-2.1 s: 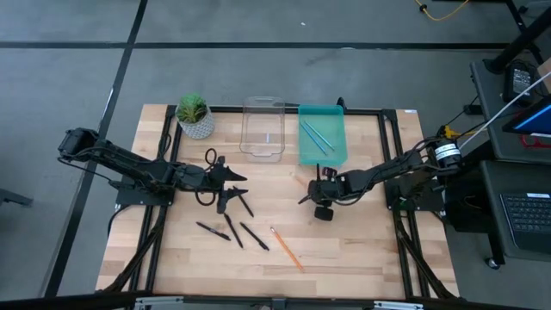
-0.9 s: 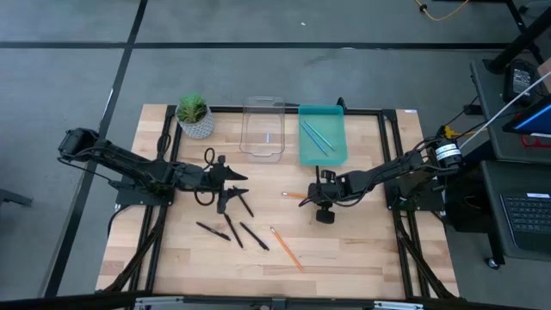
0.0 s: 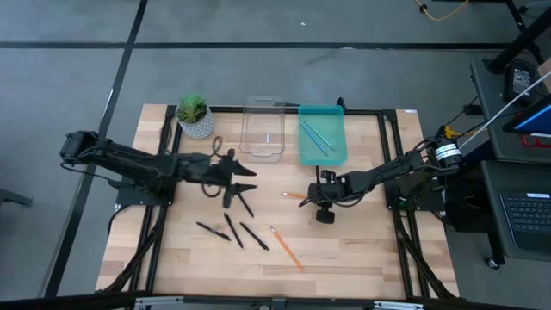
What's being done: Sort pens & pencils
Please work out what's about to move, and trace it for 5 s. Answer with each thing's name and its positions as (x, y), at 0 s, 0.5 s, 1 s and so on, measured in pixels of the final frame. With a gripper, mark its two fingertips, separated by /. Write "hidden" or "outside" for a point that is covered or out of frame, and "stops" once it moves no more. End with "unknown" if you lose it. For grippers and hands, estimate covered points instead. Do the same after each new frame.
robot's left gripper: (258, 176)/(257, 187) (279, 192)/(278, 203) (289, 198)/(289, 208) (287, 197)/(287, 207) (286, 197)/(286, 207) (285, 196)/(285, 206) (284, 192)/(285, 202) (283, 195)/(284, 203) (282, 200)/(282, 201) (288, 199)/(288, 199) (291, 197)/(291, 200)

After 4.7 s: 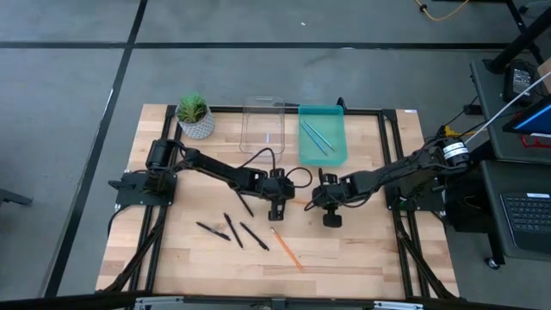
orange pencil: (310, 204) (310, 203) (309, 203) (309, 203) (308, 202) (309, 205) (310, 211) stops
robot's right gripper: (319, 204)/(319, 204) (330, 204)/(330, 202) (331, 205)/(332, 205) (331, 207)/(331, 207) (331, 207)/(331, 207) (331, 207)/(331, 207) (332, 207)/(332, 207) (329, 206)/(329, 206) (329, 201)/(329, 201) stops

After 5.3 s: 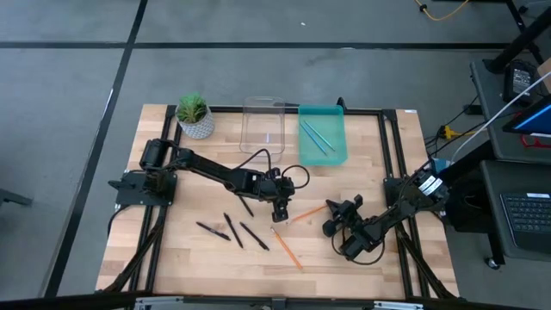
orange pencil: (309, 214) (309, 214) (309, 214) (309, 214) (309, 214) (309, 213) (309, 210) (308, 206) (305, 189) (317, 138) (320, 131)
robot's left gripper: (291, 196)/(291, 200) (292, 195)/(293, 200) (292, 213)/(294, 221) (292, 215)/(294, 226) (291, 216)/(293, 226) (291, 212)/(293, 222) (291, 216)/(291, 217) (291, 212)/(291, 213) (298, 193)/(298, 194) (307, 137)/(307, 138) (315, 143)/(315, 143)
robot's right gripper: (327, 201)/(327, 201) (327, 201)/(327, 201) (327, 201)/(327, 201) (327, 201)/(327, 201) (327, 201)/(327, 201) (327, 201)/(327, 201) (327, 201)/(327, 201) (329, 200)/(329, 200) (341, 195)/(341, 195) (353, 197)/(353, 197) (356, 193)/(356, 193)

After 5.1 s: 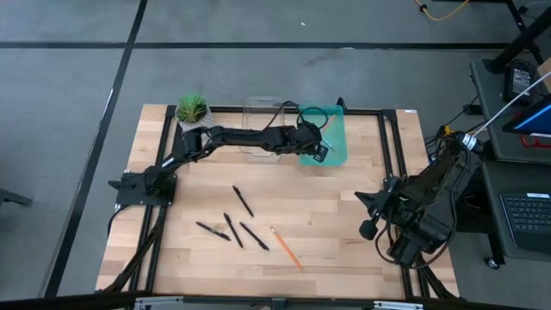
orange pencil: (319, 133) (311, 138) (304, 138) stops
orange pencil: (288, 250) (288, 250) (288, 250) (288, 250) (288, 250) (288, 250) (288, 250) (305, 233) (312, 225) stops
robot's left gripper: (314, 143)/(314, 144) (314, 138)/(320, 141) (318, 159)/(320, 165) (266, 167)/(268, 174) (249, 181)/(252, 188) (259, 200)/(259, 207) stops
robot's right gripper: (356, 193)/(356, 193) (356, 193)/(357, 193) (355, 196)/(356, 196) (336, 213)/(336, 212) (310, 238)/(310, 238) (289, 253)/(289, 252) (284, 252)/(284, 252) (297, 245)/(297, 245) (322, 225)/(322, 224) (329, 241)/(329, 241) (331, 239)/(331, 239)

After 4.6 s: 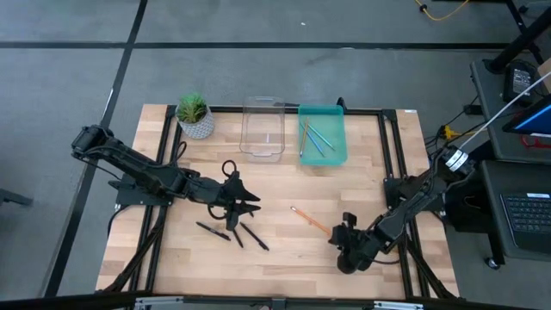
orange pencil: (314, 222) (314, 222) (314, 220) (314, 216) (314, 212) stops
robot's right gripper: (329, 242)/(329, 242) (332, 238)/(332, 238) (335, 226)/(335, 226) (337, 217)/(337, 217) (339, 207)/(339, 207) (340, 200)/(340, 200) (332, 203)/(332, 203) stops

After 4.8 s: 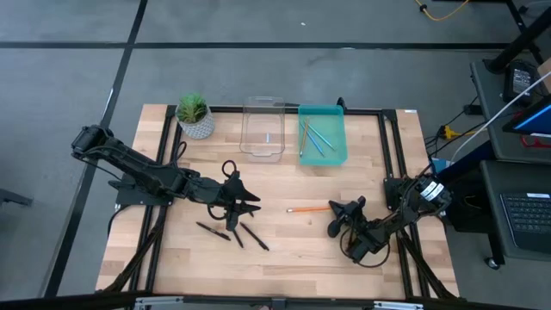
orange pencil: (313, 209) (312, 209) (310, 209) (310, 208) (310, 208) (310, 208) (310, 208) (307, 206) (303, 203) (299, 199) (298, 188)
robot's left gripper: (260, 201)/(260, 208) (260, 205)/(260, 212) (260, 204)/(260, 211) (276, 207)/(277, 214) (285, 204)/(286, 214) (293, 203)/(294, 213) (289, 205)/(290, 215) (290, 209)/(290, 210) (291, 205)/(291, 206) (289, 200)/(289, 200) (289, 196)/(290, 199)
robot's right gripper: (330, 202)/(330, 202) (329, 204)/(329, 204) (330, 204)/(330, 204) (330, 204)/(330, 204) (330, 204)/(330, 204) (330, 203)/(330, 203) (330, 203)/(330, 203) (330, 203)/(330, 203) (330, 203)/(330, 203) (330, 205)/(336, 200) (333, 209)/(342, 202)

